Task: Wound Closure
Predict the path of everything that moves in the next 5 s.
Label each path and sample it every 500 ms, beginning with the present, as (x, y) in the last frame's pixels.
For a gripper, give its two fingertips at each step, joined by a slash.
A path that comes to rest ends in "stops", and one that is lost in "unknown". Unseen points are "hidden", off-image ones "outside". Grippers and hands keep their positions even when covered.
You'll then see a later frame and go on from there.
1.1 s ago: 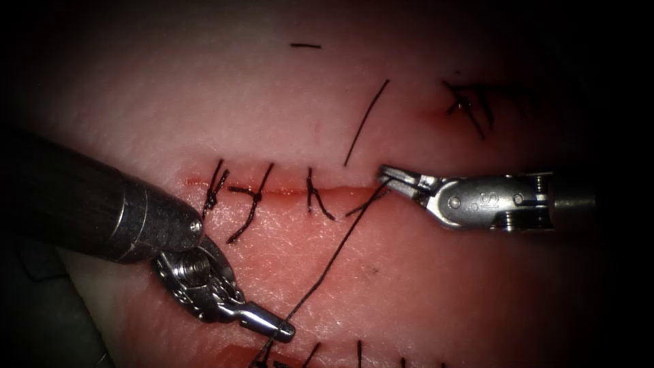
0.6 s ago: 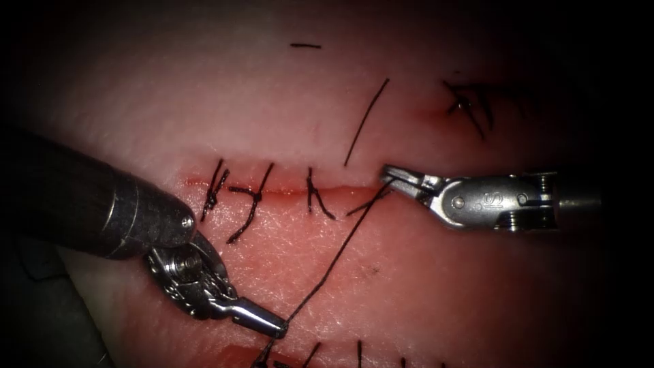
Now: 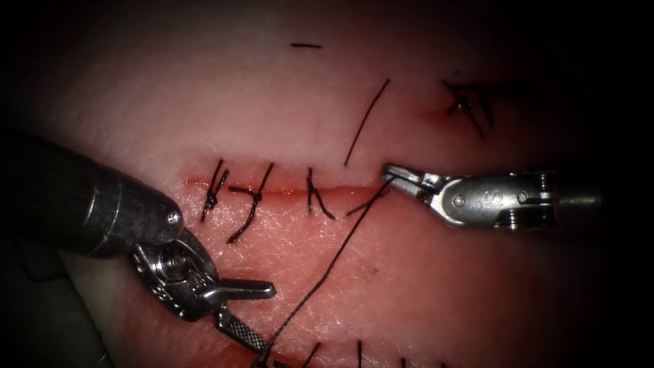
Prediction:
black suture thread: (331, 266) (331, 267) (332, 271) (283, 256) (243, 215) (244, 169) (247, 169) (242, 166) (237, 163) (240, 162) (246, 161)
left gripper: (274, 290)/(267, 350) (287, 330)/(281, 355) (291, 343)/(287, 354) (240, 301)/(238, 314) (205, 246)/(204, 262) (219, 209)/(219, 223) (213, 226)/(213, 239) (198, 227)/(199, 241) (191, 223)/(192, 237) (197, 224)/(198, 238) (208, 221)/(209, 235)
right gripper: (386, 167)/(383, 177) (385, 166)/(383, 177) (385, 168)/(383, 178) (385, 177)/(382, 187) (383, 193)/(381, 204) (364, 208)/(360, 226) (367, 186)/(357, 239) (400, 172)/(389, 231) (421, 152)/(412, 196) (399, 127)/(396, 145) (348, 118)/(347, 127)

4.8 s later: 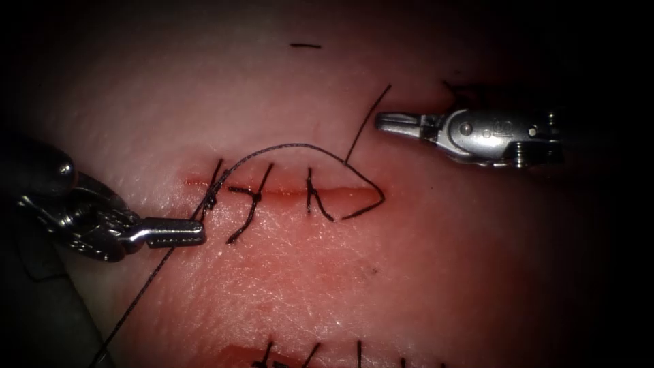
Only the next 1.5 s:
black suture thread: (245, 164) (247, 157) (241, 147) (235, 139)
left gripper: (203, 227)/(204, 240) (215, 212)/(216, 226) (225, 183)/(225, 196) (236, 153)/(236, 167)
right gripper: (377, 117)/(376, 126) (305, 120)/(304, 129) (277, 138)/(276, 148) (274, 158)/(273, 168)

